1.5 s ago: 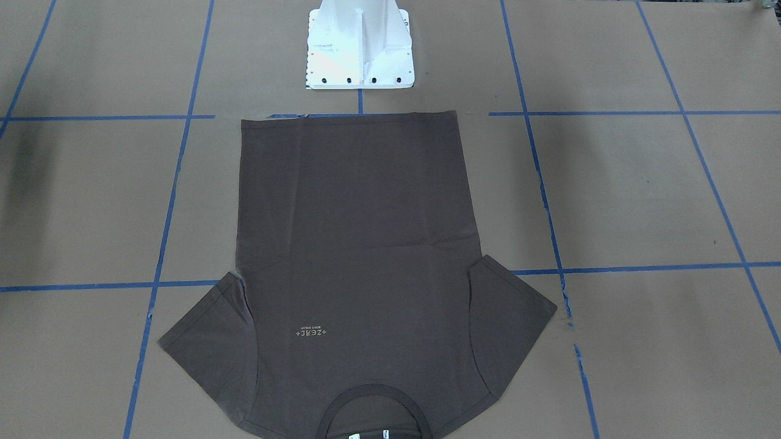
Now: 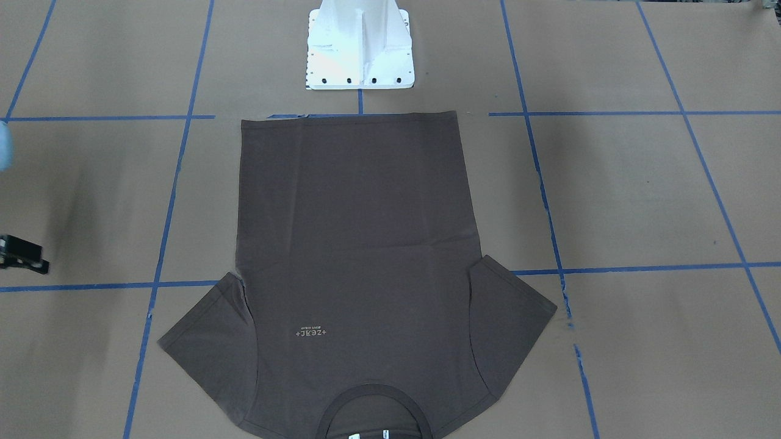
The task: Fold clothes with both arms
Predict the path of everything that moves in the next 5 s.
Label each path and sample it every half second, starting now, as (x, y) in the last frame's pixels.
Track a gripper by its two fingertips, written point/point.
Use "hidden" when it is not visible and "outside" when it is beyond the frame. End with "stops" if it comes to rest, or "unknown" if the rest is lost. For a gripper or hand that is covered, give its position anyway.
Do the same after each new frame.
robot's right gripper: (46, 268)/outside (140, 319)/(93, 322) (170, 344)/(134, 340) (179, 345)/(154, 341) (176, 347)/(153, 342) (171, 346)/(159, 344) (177, 347)/(151, 342) (175, 345)/(152, 340) (170, 343)/(163, 341) (197, 338)/(196, 338) (273, 327)/(272, 326)

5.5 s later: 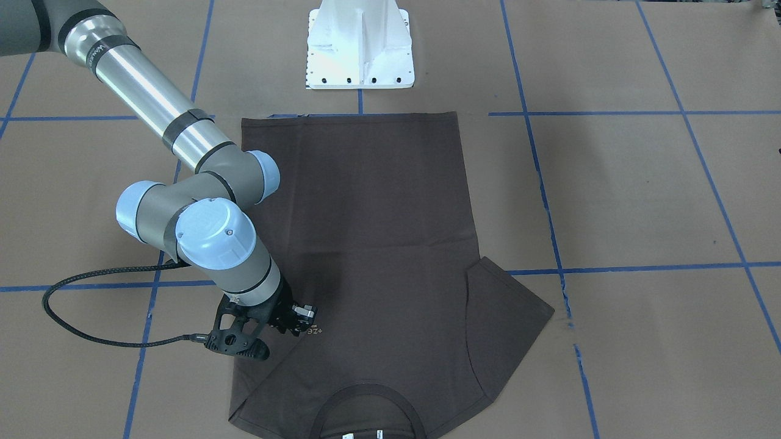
robot's left gripper: outside (776, 187)/(733, 168) (717, 212)/(675, 198) (629, 258)/(586, 254) (589, 291)/(549, 294) (567, 304)/(537, 306) (561, 308)/(537, 310) (561, 311)/(539, 312) stops
robot's right gripper: (297, 332)/(288, 330) (307, 331)/(266, 320) (257, 293)/(214, 286) (180, 248)/(139, 249) (146, 229)/(106, 232) stops

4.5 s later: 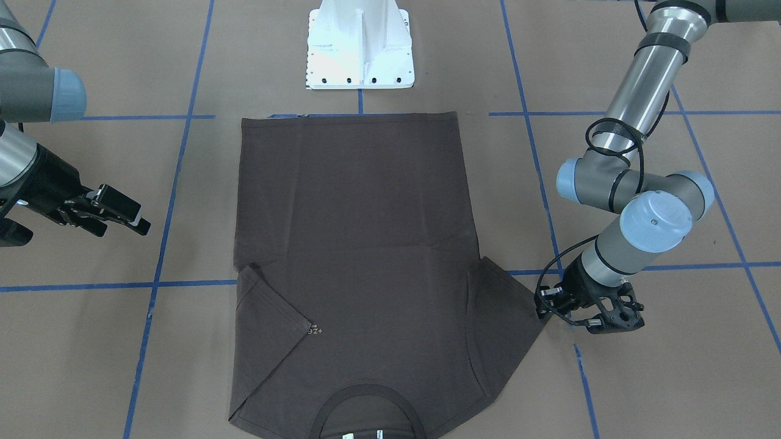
robot's left gripper: (558, 314)/(539, 315) (555, 313)/(539, 314) (541, 315)/(541, 315) (522, 315)/(522, 315) (446, 296)/(446, 296) (416, 295)/(416, 295) (410, 301)/(409, 301) (401, 291)/(386, 294) (415, 235)/(390, 235) (439, 196)/(414, 193) (448, 197)/(420, 195)
robot's right gripper: (147, 231)/(107, 233) (150, 231)/(110, 232) (151, 231)/(111, 233) (151, 231)/(111, 232) (152, 232)/(112, 233) (151, 233)/(111, 234) (153, 232)/(113, 233) (177, 214)/(139, 214) (230, 163)/(194, 161) (275, 128)/(245, 123) (275, 118)/(250, 111)

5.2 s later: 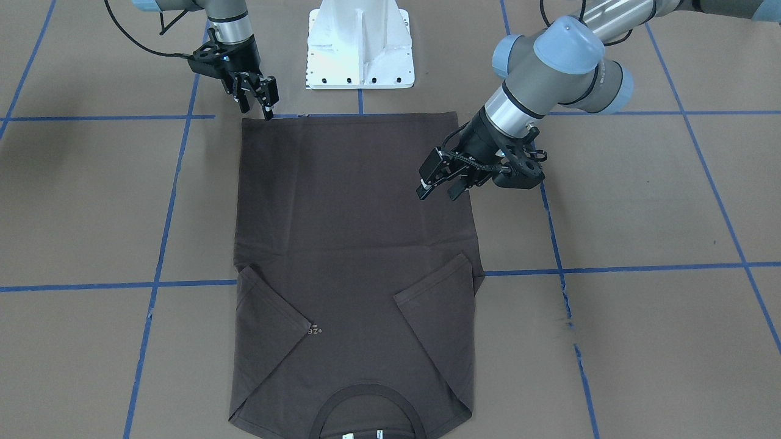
robot's left gripper: (449, 198)/(420, 197) (449, 198)/(420, 197) (449, 198)/(419, 197) (448, 191)/(419, 191) (432, 143)/(407, 145) (451, 127)/(429, 133) (465, 117)/(444, 124) (461, 110)/(443, 117) stops
robot's right gripper: (270, 120)/(248, 113) (258, 128)/(236, 121) (253, 128)/(243, 125) (251, 124)/(250, 124) (256, 117)/(255, 116) (257, 114)/(257, 114) (256, 117)/(255, 117) stops

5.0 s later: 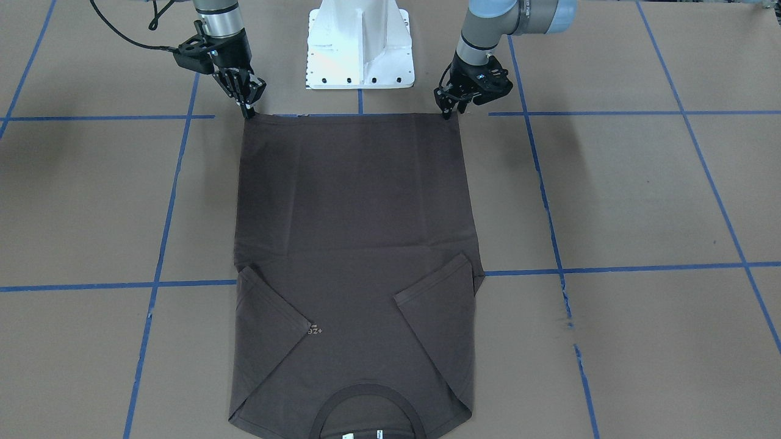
dark brown T-shirt: (354, 278) (354, 278) (354, 276) (351, 244) (349, 230) (350, 246) (351, 275) (354, 281) (356, 286) stops
robot's left gripper: (458, 113)/(445, 118) (451, 115)/(449, 116) (448, 111)/(447, 111) (439, 71)/(439, 72) (438, 58)/(437, 59) (446, 130)/(445, 130) (476, 206)/(475, 206) (490, 269)/(489, 269) (504, 293)/(503, 293) (501, 299)/(501, 299) (505, 299)/(499, 302)
robot's right gripper: (251, 119)/(250, 119) (251, 119)/(250, 119) (253, 117)/(252, 117) (247, 81)/(246, 81) (238, 58)/(237, 58) (241, 124)/(240, 124) (232, 218)/(231, 218) (224, 283)/(223, 283) (224, 316)/(223, 316) (230, 329)/(229, 329) (238, 339)/(233, 336)

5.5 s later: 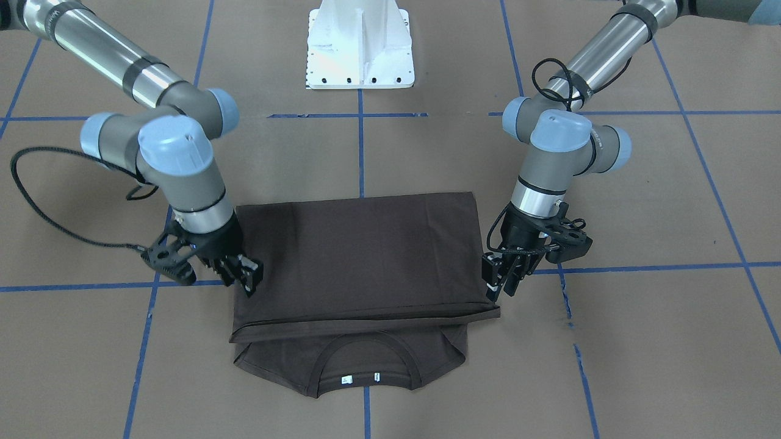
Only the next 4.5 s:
dark brown T-shirt: (358, 289) (358, 289) (358, 289) (351, 274) (337, 246) (324, 218) (313, 191) (309, 176) stops
robot's left gripper: (508, 295)/(491, 300) (508, 294)/(491, 299) (508, 293)/(491, 298) (506, 292)/(489, 297) (507, 291)/(489, 297) (499, 286)/(481, 290) (473, 261)/(457, 263) (434, 192)/(415, 190) (443, 162)/(414, 167) (443, 166)/(417, 175)
robot's right gripper: (251, 297)/(231, 287) (253, 233)/(232, 223) (252, 223)/(232, 213) (251, 220)/(236, 212) (248, 211)/(248, 210) (256, 136)/(255, 136) (269, 47)/(268, 47) (279, 58)/(257, 51) (271, 102)/(243, 91) (268, 123)/(240, 111)

